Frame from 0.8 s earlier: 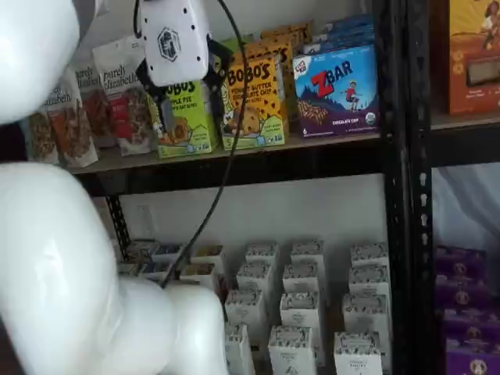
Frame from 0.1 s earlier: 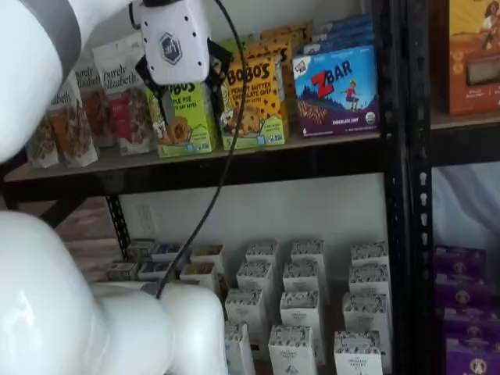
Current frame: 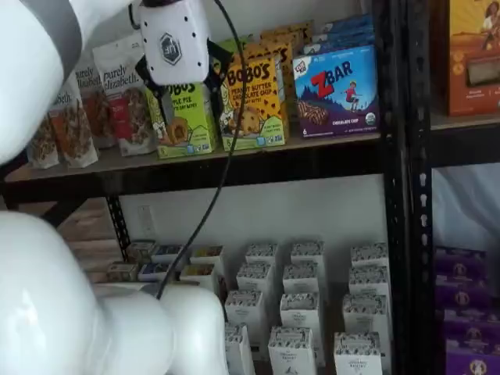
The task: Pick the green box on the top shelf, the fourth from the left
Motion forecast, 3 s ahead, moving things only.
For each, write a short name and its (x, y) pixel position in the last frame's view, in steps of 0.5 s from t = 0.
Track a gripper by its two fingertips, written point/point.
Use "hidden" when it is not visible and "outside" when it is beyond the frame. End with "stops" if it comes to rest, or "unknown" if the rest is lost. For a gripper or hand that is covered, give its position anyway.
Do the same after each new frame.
white gripper with black fingers: (167, 126)/(216, 116) (161, 123)/(209, 118) (155, 112)/(200, 106) (155, 106)/(197, 99) (156, 99)/(195, 91) (151, 100)/(190, 94) (150, 102)/(188, 96)

